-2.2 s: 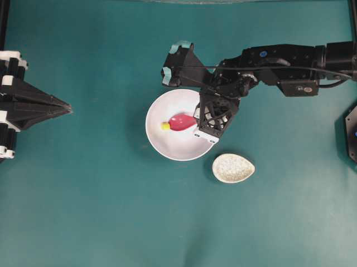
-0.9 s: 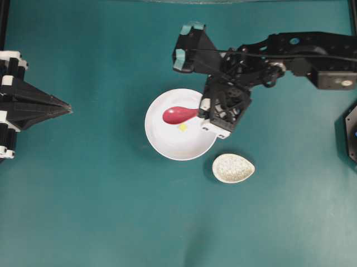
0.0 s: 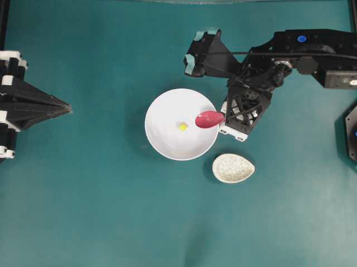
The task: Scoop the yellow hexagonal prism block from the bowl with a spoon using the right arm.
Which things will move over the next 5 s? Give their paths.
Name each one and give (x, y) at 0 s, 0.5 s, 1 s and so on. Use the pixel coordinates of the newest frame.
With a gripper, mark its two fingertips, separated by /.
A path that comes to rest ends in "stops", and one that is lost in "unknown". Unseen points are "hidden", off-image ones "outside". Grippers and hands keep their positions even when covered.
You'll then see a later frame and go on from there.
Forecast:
red spoon: (218, 117) (213, 120) (210, 121) (208, 121) (208, 120) (211, 120) (212, 116) (224, 110) (243, 137) (247, 150) (246, 157)
robot's right gripper: (228, 125)/(234, 107) (226, 129)/(233, 111) (223, 128)/(229, 111) (218, 125)/(224, 109) (213, 122)/(218, 106) (213, 121)/(218, 106) (213, 117)/(218, 100) (227, 110)/(233, 93) (245, 132)/(250, 114) (248, 157)/(252, 140) (246, 158)/(251, 142)

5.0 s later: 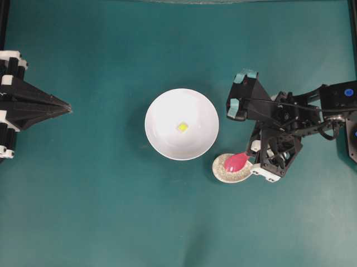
red spoon: (246, 157) (246, 159) (247, 162) (251, 161) (251, 161) (245, 176) (239, 191) stops
robot's right gripper: (247, 158)/(251, 142) (244, 158)/(249, 142) (248, 162)/(253, 146) (251, 160)/(256, 144) (251, 161)/(256, 145) (248, 165)/(256, 139) (248, 163)/(255, 137) (260, 169)/(259, 138) (265, 180)/(257, 149) (264, 203)/(255, 173) (263, 203)/(254, 174)

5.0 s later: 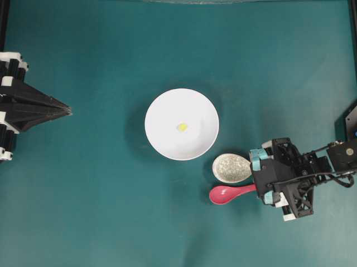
red spoon: (240, 190) (240, 190) (238, 193) (245, 185) (249, 174) (249, 170) stops
robot's right gripper: (263, 203)/(255, 174) (263, 202)/(255, 175) (260, 198)/(255, 180) (269, 192)/(264, 173) (270, 182)/(269, 163) (272, 181)/(273, 162) (272, 188)/(273, 156) (257, 187)/(255, 153) (253, 189)/(247, 155) (251, 184)/(242, 149) (253, 174)/(246, 140)

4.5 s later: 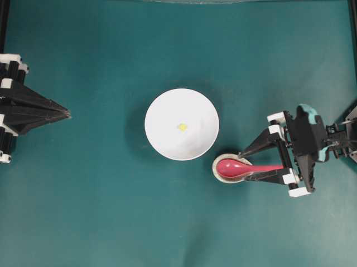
robot's left gripper: (64, 111)/(62, 118) (64, 113)/(62, 120) (63, 116)/(62, 123) (64, 101)/(64, 108) stops
robot's right gripper: (251, 184)/(242, 149) (253, 174)/(247, 140) (260, 174)/(257, 141) (263, 182)/(259, 149) (264, 184)/(260, 151) (266, 183)/(263, 151) stops

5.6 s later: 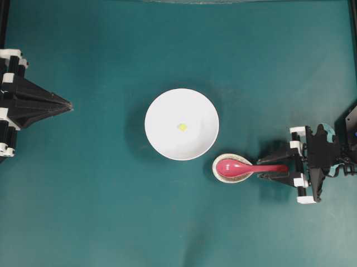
red spoon: (249, 168) (249, 169) (250, 169) (254, 164) (255, 151) (251, 136) (246, 122) (231, 120) (216, 121) (211, 124) (212, 124)
robot's right gripper: (265, 181)/(262, 155) (264, 181)/(262, 155) (264, 178)/(262, 159) (272, 177)/(269, 157) (270, 160)/(269, 140) (266, 144)/(265, 124) (260, 130)/(260, 110) (245, 126)/(245, 106) (228, 127)/(230, 108) (222, 130)/(222, 112) (223, 130)/(224, 112)

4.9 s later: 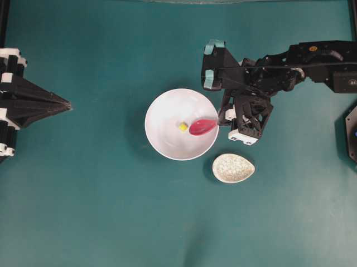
yellow hexagonal block: (183, 127) (183, 127) (179, 126) (170, 122) (163, 119) (159, 116) (161, 115) (166, 112) (167, 113) (171, 112) (176, 114)
red spoon: (212, 124) (212, 124) (204, 124) (195, 121) (187, 118) (182, 116) (182, 115) (187, 112) (190, 114) (195, 115) (200, 116)
robot's right gripper: (223, 130)/(224, 112) (223, 130)/(224, 113) (213, 131)/(215, 113) (203, 126)/(205, 108) (195, 124)/(198, 106) (190, 120)/(192, 102) (189, 120)/(192, 102) (195, 118)/(198, 99) (200, 123)/(203, 103) (204, 122)/(207, 103) (212, 127)/(215, 107)

